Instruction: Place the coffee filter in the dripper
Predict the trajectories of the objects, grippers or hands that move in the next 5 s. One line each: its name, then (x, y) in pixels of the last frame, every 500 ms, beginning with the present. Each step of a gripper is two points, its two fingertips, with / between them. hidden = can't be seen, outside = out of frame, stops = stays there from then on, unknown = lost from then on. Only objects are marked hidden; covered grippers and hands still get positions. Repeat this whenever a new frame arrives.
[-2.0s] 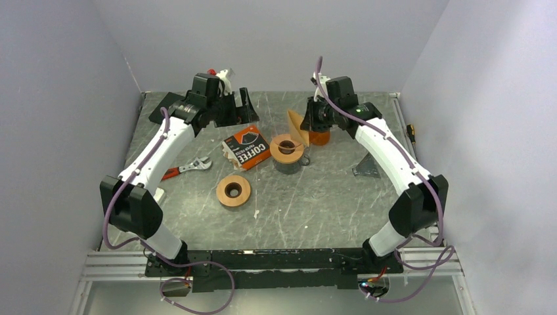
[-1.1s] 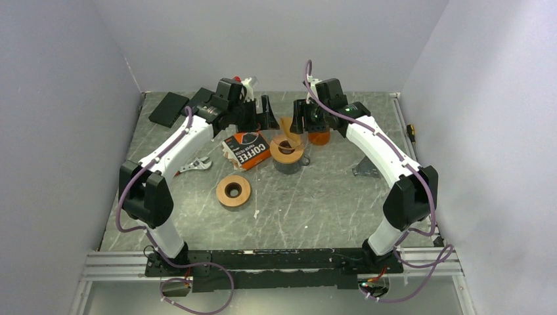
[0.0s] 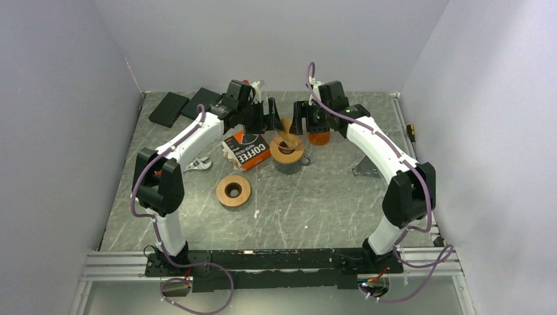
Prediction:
robot's left gripper: (265, 132)/(284, 129) (263, 134)/(282, 132) (259, 136)/(279, 135) (259, 135)/(278, 136) (261, 134)/(280, 135) (261, 135)/(280, 135) (259, 135)/(279, 136) (259, 135)/(280, 136) (259, 127)/(281, 128) (256, 131)/(273, 126) (255, 130)/(268, 125)
robot's right gripper: (290, 132)/(307, 130) (289, 135)/(305, 134) (291, 141)/(304, 139) (294, 141)/(301, 140) (289, 144)/(304, 142) (287, 143)/(304, 140) (289, 144)/(304, 140) (288, 138)/(307, 134) (291, 131)/(309, 128) (296, 127)/(310, 128) (298, 128)/(307, 130)

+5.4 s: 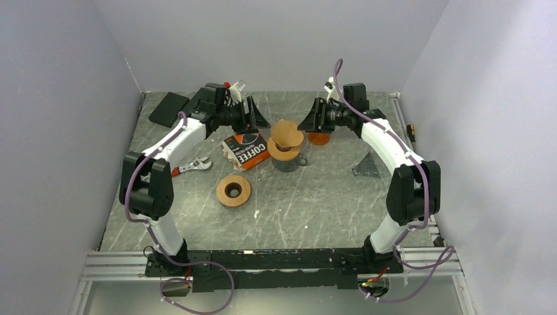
wooden ring holder: (233, 191) (233, 191) (233, 191) (233, 191) (233, 191) (233, 191) (233, 191) (233, 191) (233, 185) (232, 178) (234, 166)
robot's left gripper: (259, 131)/(270, 126) (263, 133)/(272, 129) (262, 132)/(271, 128) (260, 131)/(273, 126) (242, 115)/(261, 113) (208, 125)/(233, 123) (201, 169)/(223, 164) (211, 190)/(233, 186) (215, 195)/(232, 192) (218, 193)/(229, 190) (213, 159)/(224, 157)
robot's right gripper: (298, 128)/(306, 130) (298, 129)/(305, 131) (299, 130)/(304, 131) (300, 125)/(309, 127) (307, 124)/(319, 125) (328, 114)/(343, 119) (326, 115)/(340, 120) (325, 112)/(339, 118) (326, 107)/(340, 113) (326, 98)/(340, 105) (325, 84)/(339, 91)

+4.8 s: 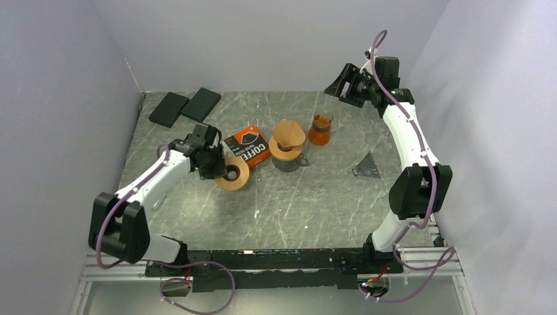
wooden ring holder: (231, 173) (242, 150) (253, 123) (262, 105) (263, 105) (289, 102) (322, 97) (324, 101) (325, 106) (324, 110) (324, 113)
robot's left gripper: (216, 177)/(226, 174) (218, 126)/(229, 124) (242, 105)/(252, 104) (246, 106)/(256, 106) (245, 103)/(266, 102) (231, 94)/(254, 94) (198, 120)/(220, 115) (196, 131)/(219, 127) stops
robot's right gripper: (325, 91)/(340, 98) (316, 81)/(328, 87) (281, 97)/(290, 98) (273, 103)/(275, 104) (275, 103)/(275, 103) (308, 96)/(308, 96) (333, 99)/(334, 100) (333, 104)/(333, 105) (335, 108)/(335, 109) (334, 112)/(335, 113) (334, 113)/(335, 116)

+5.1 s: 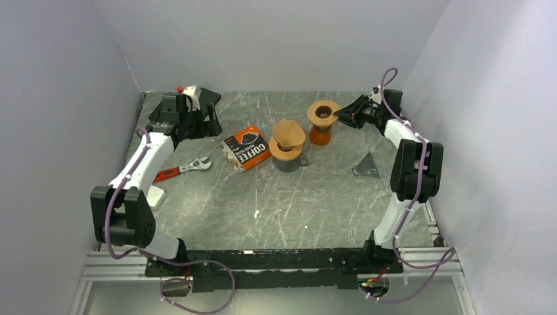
wooden ring holder: (324, 113) (324, 114) (325, 115) (325, 115) (325, 115) (325, 115) (325, 115) (323, 119) (320, 125) stops
orange glass carafe: (320, 131) (320, 131) (320, 131) (320, 131) (320, 131) (320, 131) (320, 131) (319, 134) (316, 141) stops
robot's left gripper: (199, 133)/(222, 130) (200, 133)/(222, 130) (200, 133)/(222, 130) (200, 133)/(222, 130) (200, 133)/(222, 130) (200, 133)/(222, 130) (200, 133)/(222, 130) (200, 133)/(222, 130) (201, 134)/(222, 131) (202, 134)/(224, 131) (221, 144)/(239, 141)
robot's right gripper: (334, 114)/(336, 117) (336, 117)/(342, 126) (336, 109)/(346, 123) (337, 92)/(343, 107) (332, 104)/(335, 117) (323, 113)/(325, 123) (319, 115)/(320, 122) (311, 120)/(312, 125) (310, 131)/(311, 135) (325, 126)/(328, 132) (330, 136)/(334, 142)

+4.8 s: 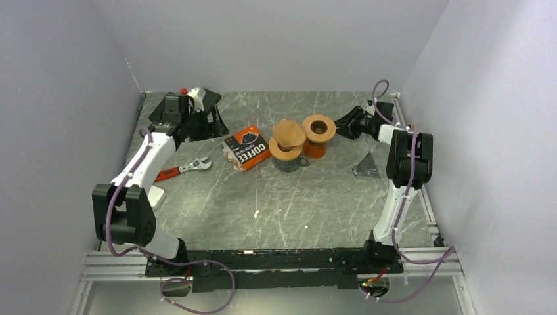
robot's left gripper: (210, 135)/(229, 132) (231, 151)/(249, 147) (232, 150)/(249, 146) (232, 150)/(249, 146) (232, 150)/(249, 146) (232, 150)/(249, 146) (231, 153)/(248, 149) (237, 168)/(254, 165) (260, 180)/(278, 183) (264, 178)/(282, 180) (266, 176)/(282, 179)
robot's right gripper: (331, 125)/(334, 131) (330, 144)/(335, 150) (318, 158)/(322, 165) (309, 161)/(311, 164) (305, 160)/(307, 163) (299, 165)/(301, 168) (290, 170)/(292, 173) (284, 174)/(286, 177) (286, 175)/(288, 180) (286, 176)/(287, 180) (280, 180)/(282, 185)

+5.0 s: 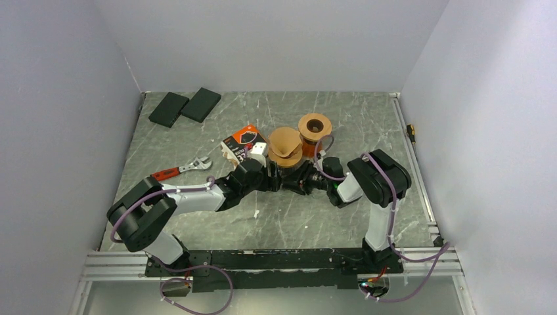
brown paper coffee filter: (285, 142) (285, 142) (284, 142) (280, 143) (275, 145) stops
glass mug with wood-collared dripper: (285, 158) (285, 158) (285, 158) (281, 159) (276, 162) stops
grey glass cone dripper: (366, 166) (366, 166) (366, 166) (366, 166) (366, 166) (366, 166) (366, 166) (365, 165) (364, 156) (351, 111) (330, 117)
robot's left gripper: (266, 176)/(282, 179) (275, 175)/(285, 177) (277, 175)/(282, 176) (271, 178)/(276, 179) (263, 181)/(273, 184) (251, 180)/(272, 187) (237, 185)/(260, 192) (229, 163)/(253, 167) (205, 140)/(229, 136) (182, 145)/(203, 135) (179, 153)/(200, 143)
robot's right gripper: (280, 180)/(282, 185) (288, 178)/(292, 184) (292, 176)/(297, 183) (298, 171)/(304, 178) (317, 165)/(325, 173) (351, 146)/(368, 160) (370, 162)/(384, 175) (367, 159)/(371, 163) (369, 147)/(369, 148) (351, 100)/(351, 101) (325, 108)/(325, 108)

